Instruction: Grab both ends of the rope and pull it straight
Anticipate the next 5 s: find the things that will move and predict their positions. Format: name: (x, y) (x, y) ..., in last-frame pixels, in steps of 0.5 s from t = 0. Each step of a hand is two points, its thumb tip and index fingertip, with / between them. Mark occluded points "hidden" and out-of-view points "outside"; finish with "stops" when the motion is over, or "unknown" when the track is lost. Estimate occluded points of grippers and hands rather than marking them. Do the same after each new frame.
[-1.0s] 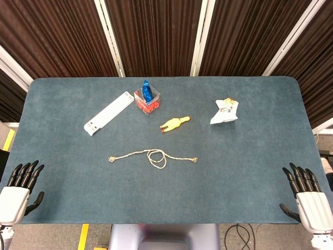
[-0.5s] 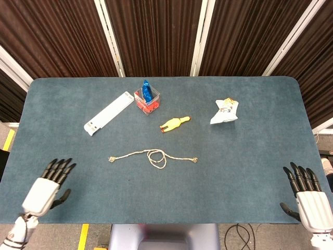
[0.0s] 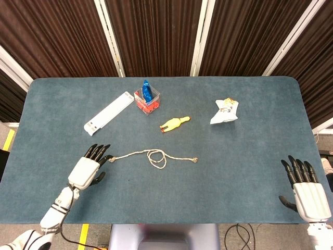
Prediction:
left robot hand: (104, 172)/(112, 156) (111, 165)/(117, 153) (114, 163)/(117, 156) (112, 163)/(114, 158) (110, 164)/(112, 159) (107, 165)/(109, 161) (105, 165)/(107, 161) (105, 165)/(107, 161) (105, 165)/(107, 161) (104, 165)/(107, 161) (101, 164)/(104, 160)
right robot hand: (280, 196)/(282, 160) (275, 194)/(276, 159) (274, 193)/(273, 157) (270, 193)/(269, 158) (252, 184)/(247, 153) (216, 172)/(211, 158) (201, 165)/(197, 153) (195, 162)/(192, 155) (193, 161)/(191, 156) (194, 159)/(192, 155) (198, 157)/(196, 153)

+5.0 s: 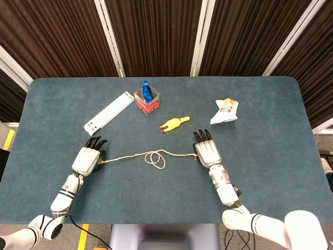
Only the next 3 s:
thin beige rope: (151, 157) (156, 154) (165, 157) (171, 160) (174, 163) (177, 162) (177, 162)
left robot hand: (101, 164)/(104, 160) (88, 162)/(91, 158) (71, 164)/(73, 160) (70, 165)/(71, 161) (76, 165)/(78, 161) (72, 164)/(75, 141) (56, 170)/(57, 144)
right robot hand: (198, 157)/(196, 153) (227, 147)/(225, 142) (260, 150)/(259, 145) (272, 156)/(272, 152) (272, 162)/(271, 158) (276, 169)/(277, 137) (284, 172)/(288, 137)

